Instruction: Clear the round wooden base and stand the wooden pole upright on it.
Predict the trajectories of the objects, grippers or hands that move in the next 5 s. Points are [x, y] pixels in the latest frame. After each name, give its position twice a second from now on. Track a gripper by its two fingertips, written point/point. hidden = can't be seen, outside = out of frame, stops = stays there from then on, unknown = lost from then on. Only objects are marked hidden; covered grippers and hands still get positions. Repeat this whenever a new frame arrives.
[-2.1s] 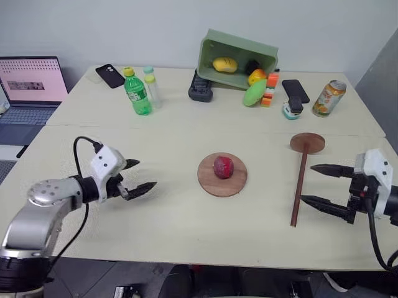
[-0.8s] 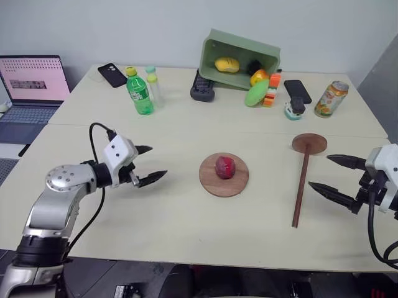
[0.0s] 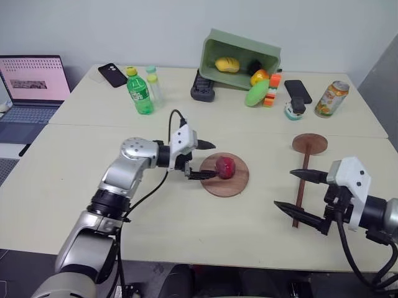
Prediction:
red round fruit: [224, 167] [224, 167] [227, 165] [186, 155] [135, 147] [115, 146] [119, 151] [120, 151] hidden hidden [116, 151]
left gripper: [216, 147]/[219, 173] [228, 156]/[231, 179] [229, 157]/[233, 175] [189, 148]/[195, 161] [139, 141]/[147, 148] [118, 139]/[129, 144] [111, 138]/[132, 143] [114, 123]/[139, 138] [195, 149]/[198, 180] [231, 158]/[227, 195] [238, 162]/[235, 199]
right gripper: [290, 172]/[274, 202] [285, 171]/[268, 199] [281, 175]/[264, 204] [256, 167]/[245, 199] [226, 157]/[220, 190] [215, 151]/[210, 186] [220, 149]/[214, 183] [250, 143]/[239, 173] [301, 155]/[281, 173] [297, 148]/[287, 155] [299, 152]/[289, 161]

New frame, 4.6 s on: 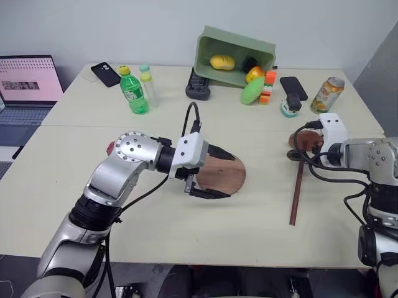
wooden pole with disc top: [302, 163] [302, 163] [302, 162] [294, 146] [256, 71] [236, 87] [226, 102] [216, 117] stops
left gripper: [235, 159]/[231, 196] [239, 162]/[236, 199] [238, 164]/[235, 200] [225, 163]/[223, 198] [182, 161]/[184, 192] [183, 163]/[186, 194] stops
right gripper: [298, 148]/[287, 155] [299, 154]/[289, 163] [299, 157]/[291, 165] [288, 148]/[283, 151] [239, 89]/[234, 92] [221, 100]/[216, 104] [214, 113]/[208, 117] [206, 126]/[201, 129] stops

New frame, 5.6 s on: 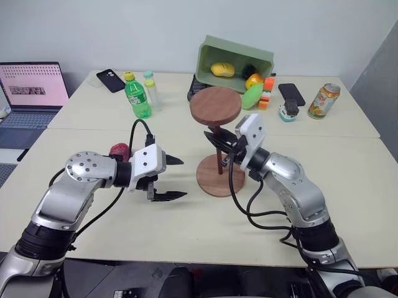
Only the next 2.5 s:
left gripper: [184, 163]/[187, 193] [186, 165]/[189, 195] [187, 164]/[190, 194] [188, 163]/[191, 193] [185, 156]/[189, 187] [167, 152]/[174, 181]
right gripper: [208, 127]/[204, 131] [211, 128]/[207, 132] [213, 135]/[207, 141] [216, 143]/[206, 153] [230, 150]/[216, 170] [264, 159]/[254, 185]

